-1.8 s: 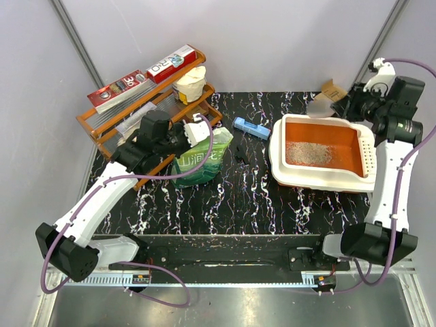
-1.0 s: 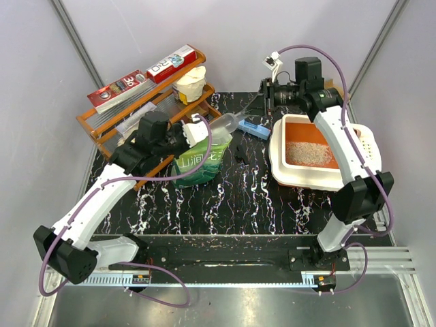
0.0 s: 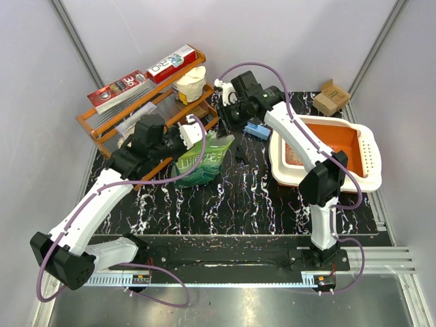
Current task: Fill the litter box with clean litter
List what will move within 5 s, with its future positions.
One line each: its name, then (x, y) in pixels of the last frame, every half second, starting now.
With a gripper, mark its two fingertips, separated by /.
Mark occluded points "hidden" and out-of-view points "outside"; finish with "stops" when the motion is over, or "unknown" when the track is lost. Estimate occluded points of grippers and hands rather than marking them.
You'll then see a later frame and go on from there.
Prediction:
clear plastic scoop: (219, 141) (214, 144) (208, 147) (223, 136) (223, 132) (226, 131) (232, 127) (236, 126) (277, 112) (314, 122) (336, 144)
robot's right gripper: (219, 137)/(222, 136) (211, 145)/(215, 145) (208, 144)/(211, 145) (231, 129)/(232, 132) (231, 123)/(231, 126) (235, 122)/(235, 125) (245, 117)/(245, 120) (252, 117)/(252, 120) (296, 105)/(295, 108) (332, 121)/(332, 124) (340, 146)/(343, 149)

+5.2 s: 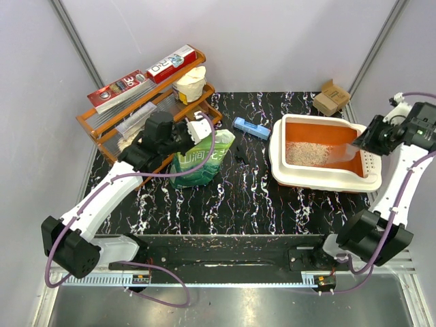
clear plastic scoop: (343, 152) (335, 127) (246, 121) (234, 131) (231, 137) (225, 143) (221, 143) (230, 136) (237, 128) (262, 120) (296, 113)
robot's right gripper: (354, 144)/(359, 146) (338, 118)/(344, 118) (257, 112)/(259, 110) (226, 125)/(228, 122) (232, 131)/(236, 130) (226, 140)/(229, 139) (220, 141)/(223, 141) (236, 127)/(236, 131) (253, 119)/(253, 122) (263, 118)/(263, 121) (319, 107)/(318, 110)

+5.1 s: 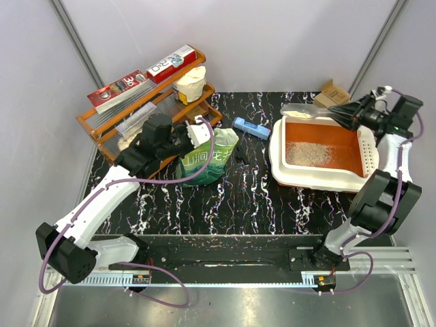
clear plastic scoop: (307, 112) (337, 135) (342, 144) (291, 121) (246, 118) (230, 133) (222, 141) (216, 143) (223, 136) (225, 133) (226, 133)
robot's right gripper: (328, 109)/(327, 112) (347, 133)/(349, 136) (353, 138)/(358, 139) (326, 91)/(330, 90) (255, 114)/(257, 112) (224, 129)/(227, 127) (223, 140)/(227, 139) (211, 141)/(214, 141) (230, 128)/(231, 131) (236, 122)/(237, 125) (240, 125)/(241, 128)

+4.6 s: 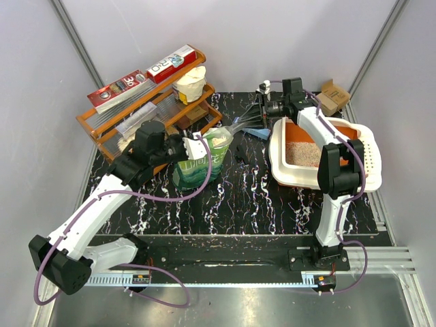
clear plastic scoop: (225, 133) (226, 133) (227, 134) (244, 128) (280, 118) (325, 120) (332, 115) (339, 110) (324, 102) (252, 119) (234, 127)
robot's left gripper: (196, 141)/(196, 141) (197, 141)/(197, 141) (196, 140)/(196, 140) (197, 139)/(197, 139) (197, 139)/(197, 139) (197, 139)/(197, 139) (199, 139)/(199, 139) (200, 139)/(200, 139) (203, 135)/(206, 143) (205, 138)/(205, 138) (198, 139)/(198, 139)
robot's right gripper: (238, 123)/(239, 126) (239, 127)/(239, 130) (238, 125)/(238, 128) (260, 119)/(260, 122) (303, 109)/(302, 113) (343, 123)/(344, 126) (372, 140)/(375, 144) (367, 142)/(372, 142) (349, 100)/(354, 99) (262, 111)/(264, 109) (244, 116)/(245, 113)

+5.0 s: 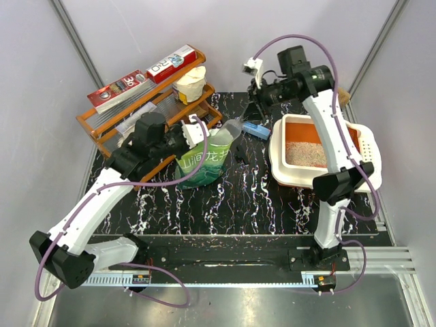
clear plastic scoop: (233, 127) (222, 140) (215, 146) (219, 142) (224, 136) (225, 135) (235, 131) (265, 119) (308, 113) (336, 134) (342, 144)
robot's right gripper: (241, 120)/(242, 117) (223, 137)/(226, 135) (218, 146)/(221, 145) (223, 136)/(226, 137) (236, 127)/(236, 130) (241, 127)/(242, 131) (242, 126)/(242, 129) (267, 117)/(266, 121) (332, 112)/(331, 115) (355, 137)/(356, 140) (357, 144)/(358, 148)

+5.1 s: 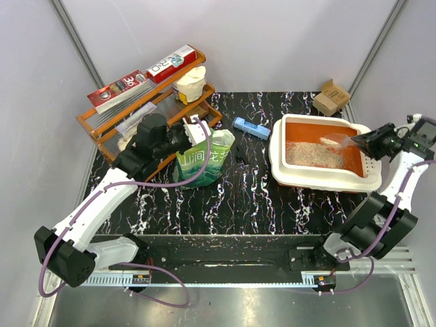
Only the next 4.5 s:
clear plastic scoop: (339, 141) (352, 137) (354, 131) (279, 120) (235, 123) (233, 138) (234, 140) (227, 144) (221, 148) (217, 148)
green litter bag: (202, 159) (202, 159) (202, 159) (202, 159) (204, 158) (209, 158) (213, 156) (212, 155) (211, 157) (208, 159)
robot's right gripper: (353, 139)/(355, 143) (355, 137)/(358, 141) (368, 125)/(373, 126) (288, 104)/(291, 103) (238, 123)/(240, 121) (234, 136)/(237, 134) (238, 133)/(242, 131) (230, 140)/(234, 137) (226, 146)/(229, 144) (221, 149)/(223, 149)

